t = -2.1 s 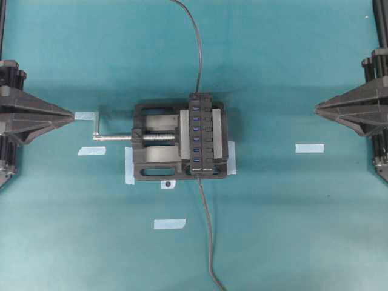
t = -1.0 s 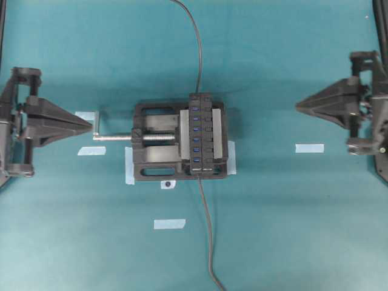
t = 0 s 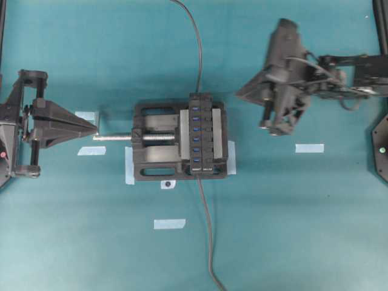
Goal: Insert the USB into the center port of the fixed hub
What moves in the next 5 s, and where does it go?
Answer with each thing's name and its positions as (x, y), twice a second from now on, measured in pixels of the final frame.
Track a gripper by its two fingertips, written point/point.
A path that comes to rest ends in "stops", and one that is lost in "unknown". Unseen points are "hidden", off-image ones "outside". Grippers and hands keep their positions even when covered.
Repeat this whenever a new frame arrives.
black USB plug with cable: (196, 96) (196, 96) (196, 96) (196, 96) (196, 96) (196, 96) (195, 96) (194, 95) (196, 101) (198, 112) (196, 118)
robot's left gripper: (80, 117)/(80, 118) (80, 118)/(80, 120) (80, 121)/(80, 123) (81, 122)/(81, 123) (84, 123)/(83, 125) stops
robot's right gripper: (231, 93)/(231, 92) (210, 94)/(210, 93) (204, 95)/(204, 94) (193, 107)/(200, 78) (187, 108)/(193, 78) (185, 104)/(189, 84) (187, 96)/(188, 92) (184, 97)/(185, 94) (189, 104)/(190, 101) (188, 114)/(188, 110) (186, 119)/(187, 116)

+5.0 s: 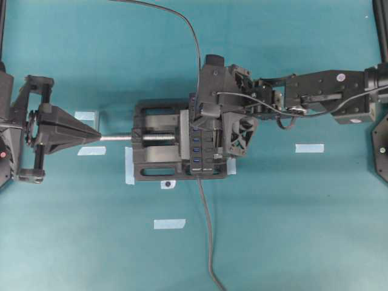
robot's right gripper: (186, 119)/(187, 116) (190, 122)/(191, 118) (189, 123)/(190, 119) (189, 124)/(189, 121) (187, 124)/(187, 121) (187, 125)/(188, 122) (190, 127)/(191, 124) (192, 128)/(193, 124) stops

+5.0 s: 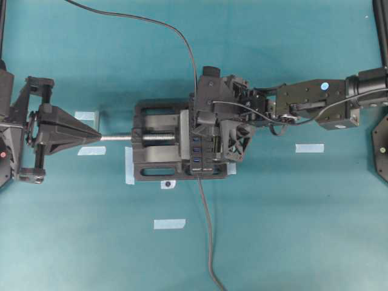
robot's right gripper: (192, 129)/(193, 126) (190, 140)/(192, 118) (190, 141)/(193, 115) (191, 141)/(194, 114) (194, 139)/(197, 111) (202, 136)/(205, 108) stops

